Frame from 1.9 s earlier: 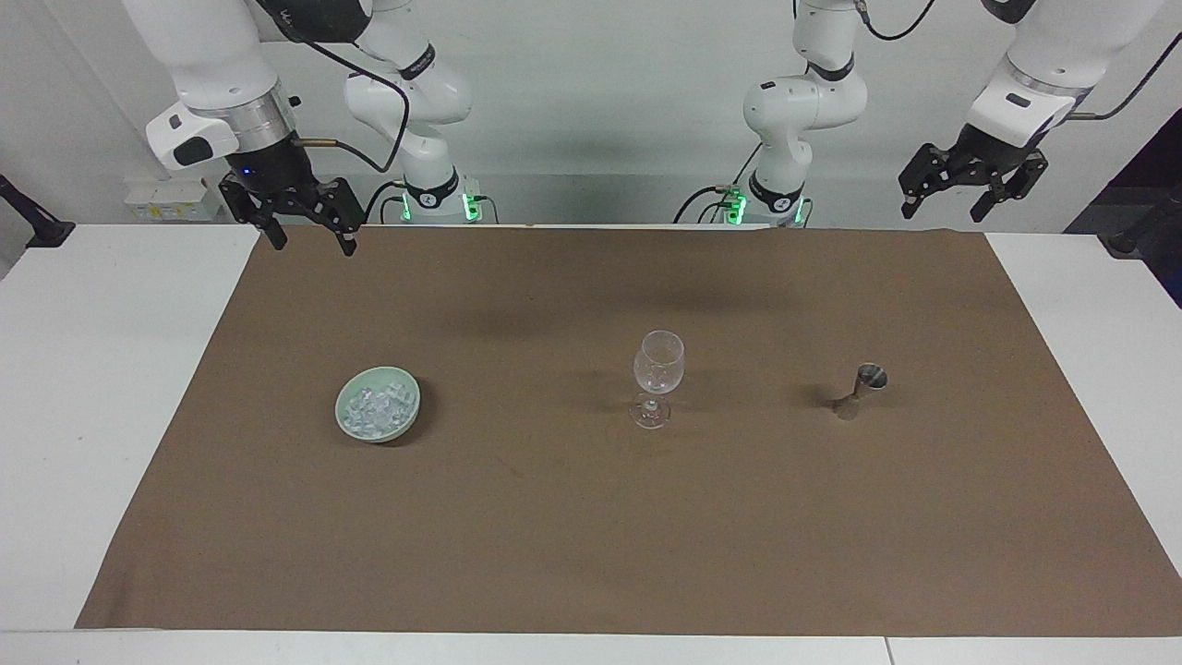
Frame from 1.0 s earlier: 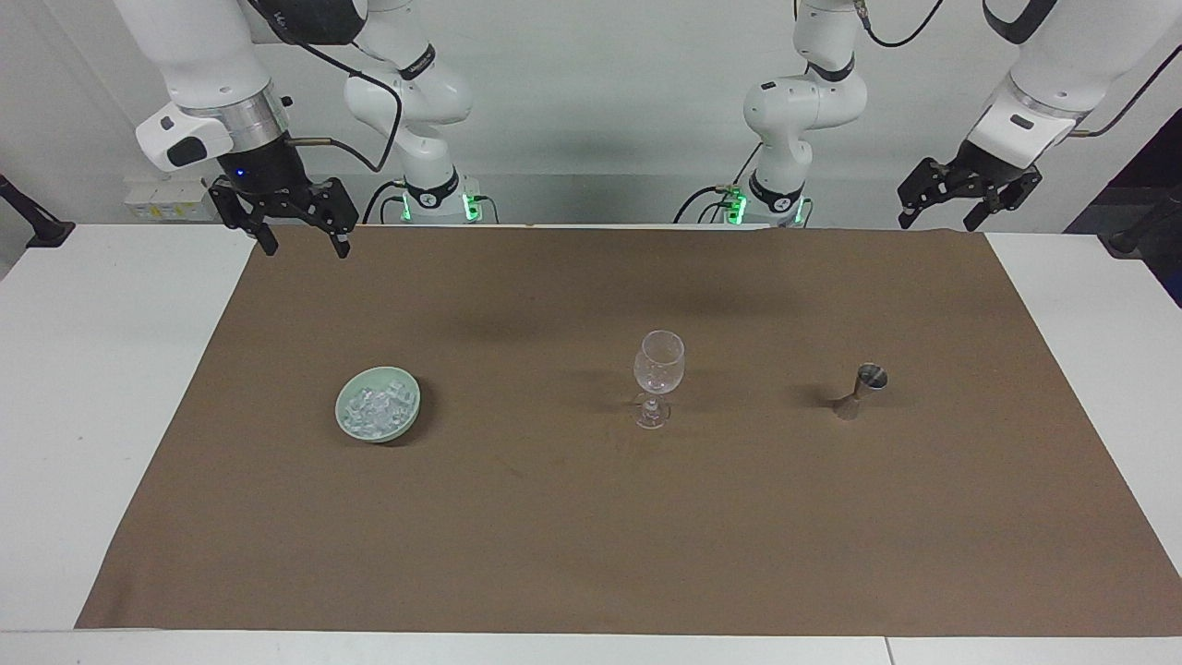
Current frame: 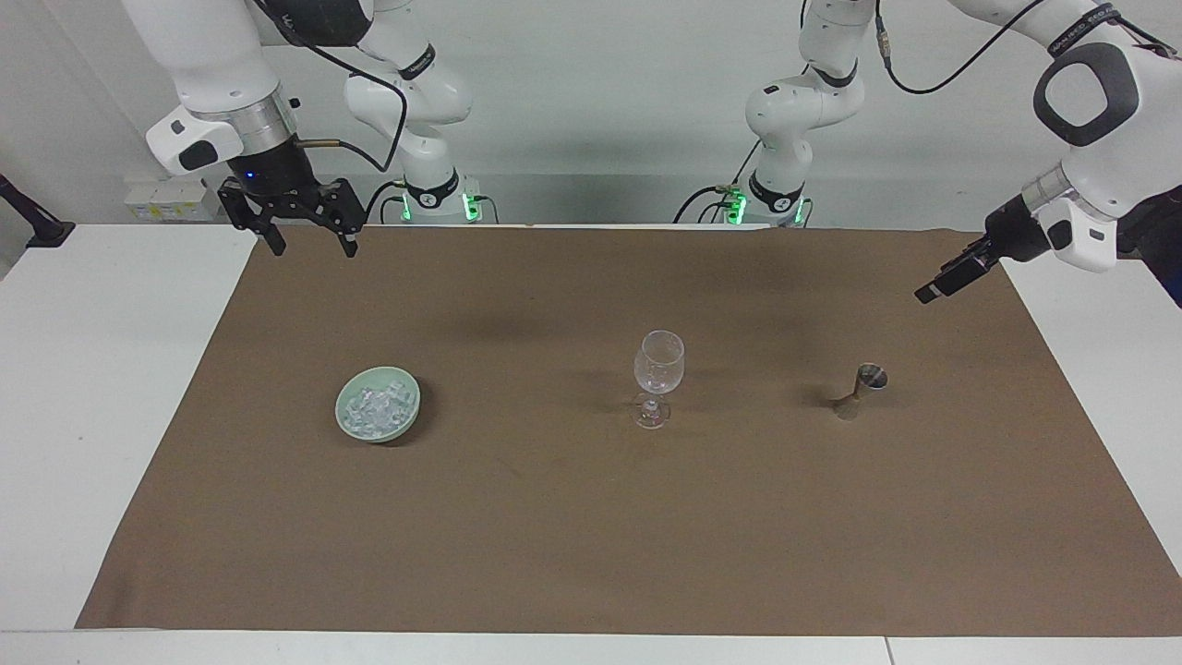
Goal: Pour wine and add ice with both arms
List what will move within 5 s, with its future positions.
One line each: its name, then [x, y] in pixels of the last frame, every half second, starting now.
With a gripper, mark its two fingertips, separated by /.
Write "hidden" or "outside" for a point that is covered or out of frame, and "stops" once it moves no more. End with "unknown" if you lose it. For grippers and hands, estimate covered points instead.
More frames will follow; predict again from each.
robot's left gripper: [923, 311]/[938, 282] [949, 351]/[942, 314] [940, 393]/[915, 351] [926, 412]/[897, 369] [907, 414]/[878, 371] [892, 414]/[863, 372] [873, 414]/[847, 373] [866, 414]/[841, 373] [860, 410]/[843, 381] [855, 405]/[845, 389] [853, 402]/[847, 393]

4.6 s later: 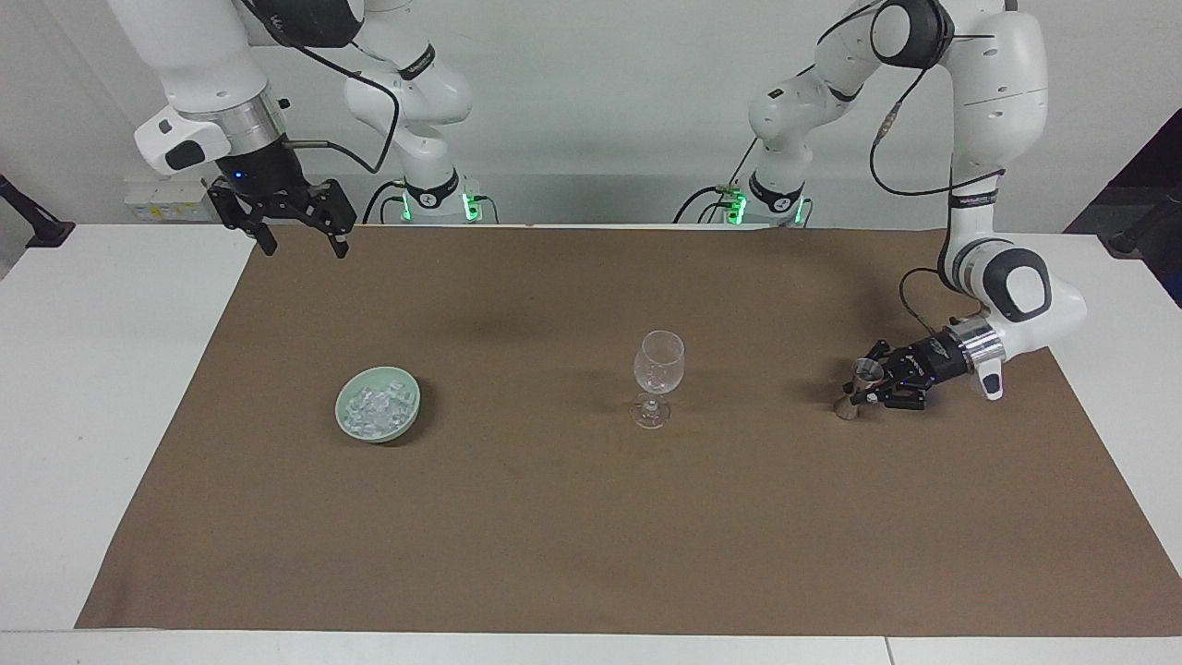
metal jigger: [857, 390] [857, 390] [859, 390] [851, 377] [811, 356] [765, 342] [739, 344] [722, 347] [707, 351] [697, 349] [691, 347]
robot's left gripper: [854, 403]/[846, 390] [853, 402]/[847, 393] [854, 403]/[848, 393] [840, 384]/[834, 373] [805, 360]/[800, 349] [757, 358]/[752, 347] [728, 362]/[724, 351] [720, 366]/[716, 355] [705, 367]/[702, 357] [699, 366]/[698, 357] [690, 362]/[690, 354]

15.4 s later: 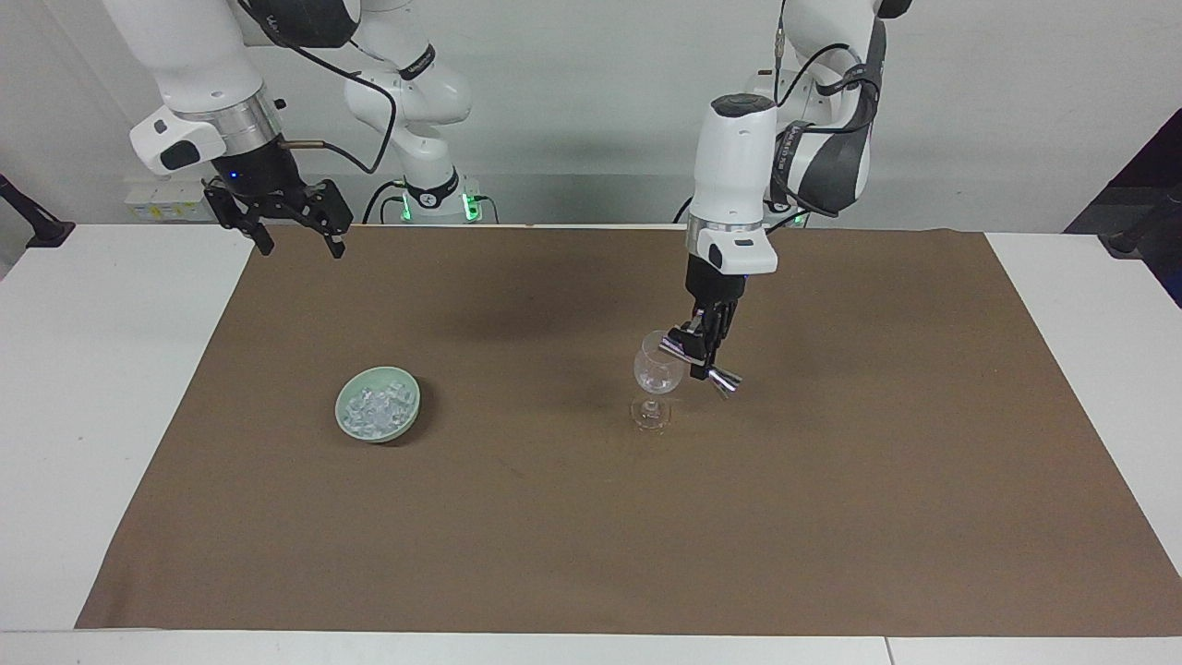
metal jigger: [700, 364] [729, 358] [756, 358] [798, 358] [858, 366] [881, 383] [881, 388] stops
robot's left gripper: [697, 376]/[703, 370] [715, 370]/[714, 361] [777, 376]/[770, 365] [817, 376]/[811, 365] [861, 386]/[855, 376] [876, 396]/[869, 386] [876, 400]/[869, 390] [875, 404]/[868, 395] [876, 408]/[869, 399] [878, 416]/[862, 395] [891, 415]/[866, 377]
robot's right gripper: [272, 250]/[338, 253] [281, 259]/[347, 262] [299, 306]/[361, 308] [320, 354]/[376, 357] [338, 382]/[385, 384] [349, 398]/[391, 400] [353, 403]/[394, 404] [358, 403]/[395, 405] [373, 405]/[386, 406] [365, 410]/[377, 410] [348, 389]/[361, 390]

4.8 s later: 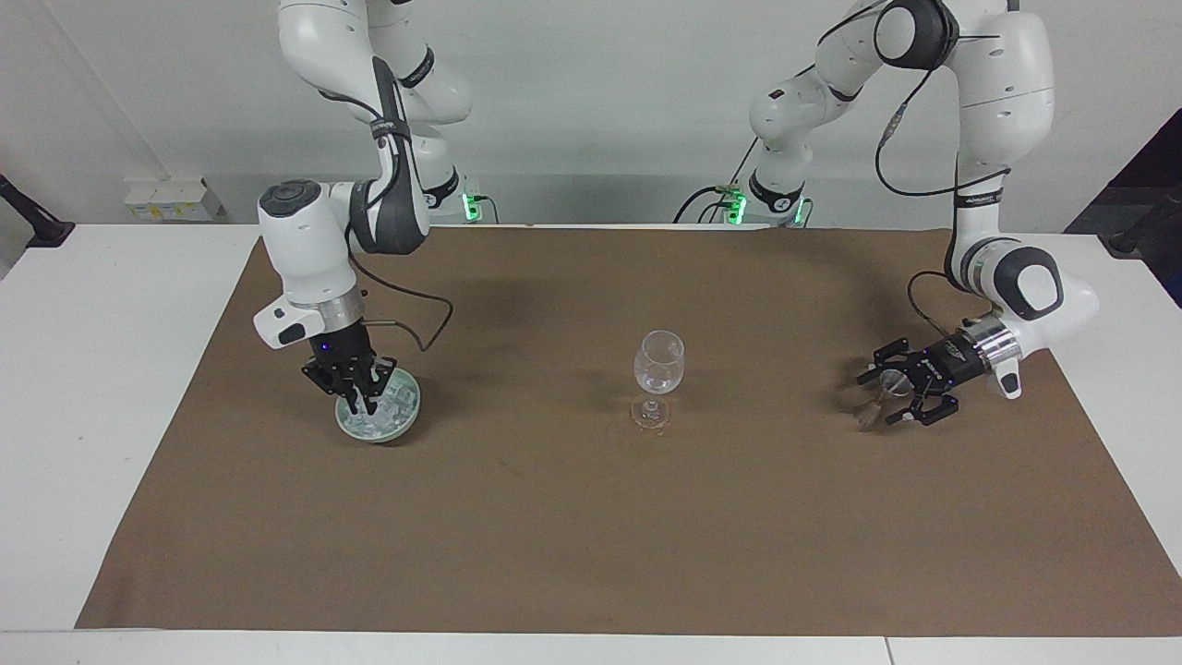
clear ice cube: [362, 406] [349, 379] [318, 286] [386, 264] [471, 245] [517, 242] [550, 258] [641, 307] [658, 337] [664, 344] [661, 366]
robot's left gripper: [890, 420]/[862, 381] [922, 404]/[904, 368] [985, 380]/[982, 353] [977, 342]/[1011, 330] [907, 296]/[962, 293] [876, 250]/[937, 250] [881, 225]/[943, 227] [886, 227]/[949, 230] [894, 224]/[956, 227] stops
robot's right gripper: [354, 403]/[367, 404] [334, 357]/[348, 358] [314, 286]/[329, 286] [386, 268]/[402, 268] [469, 247]/[485, 246] [535, 257]/[550, 256] [616, 290]/[631, 290] [645, 324]/[659, 323] [652, 345]/[666, 344] [657, 349]/[672, 348] [654, 349]/[681, 348]

